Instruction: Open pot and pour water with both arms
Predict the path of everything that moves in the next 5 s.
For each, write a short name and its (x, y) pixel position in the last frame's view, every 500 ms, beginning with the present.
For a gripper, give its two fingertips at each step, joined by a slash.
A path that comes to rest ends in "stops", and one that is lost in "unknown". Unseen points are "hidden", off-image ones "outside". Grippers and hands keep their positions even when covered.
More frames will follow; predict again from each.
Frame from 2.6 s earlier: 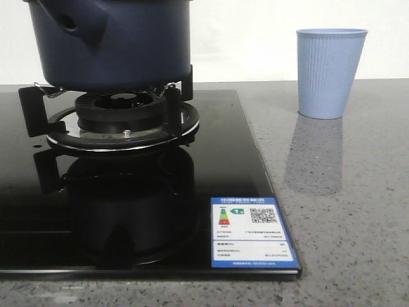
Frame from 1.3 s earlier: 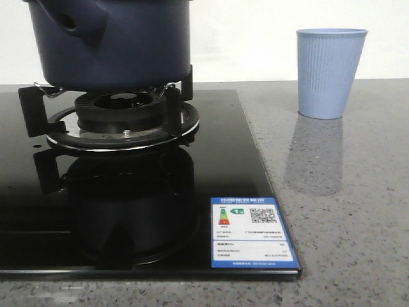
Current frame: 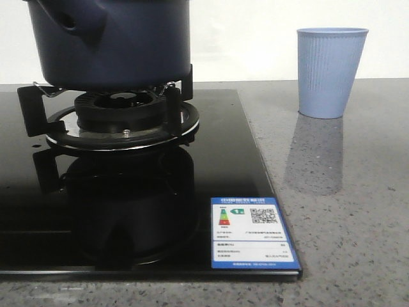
right gripper: outside outside outside outside outside outside outside (310, 77)/(361, 69) (306, 79)/(357, 72) (300, 82)/(349, 78) (293, 86)/(342, 83)

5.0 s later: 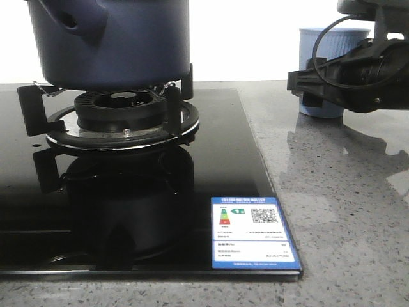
light blue ribbed cup: (330, 72) (324, 13) hidden hidden hidden hidden hidden hidden hidden hidden hidden
right gripper: (293, 86)/(342, 83) (289, 27)/(339, 24) outside outside outside outside outside outside outside outside outside

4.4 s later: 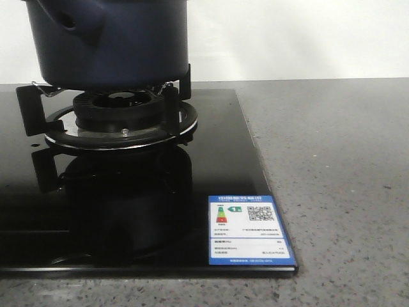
light blue ribbed cup: hidden hidden hidden (408, 38) (401, 55) (391, 78) (390, 81) stops
right gripper: outside outside outside (403, 37)/(408, 33) (384, 62)/(408, 57) (357, 95)/(408, 88) (354, 95)/(408, 88) outside outside outside outside

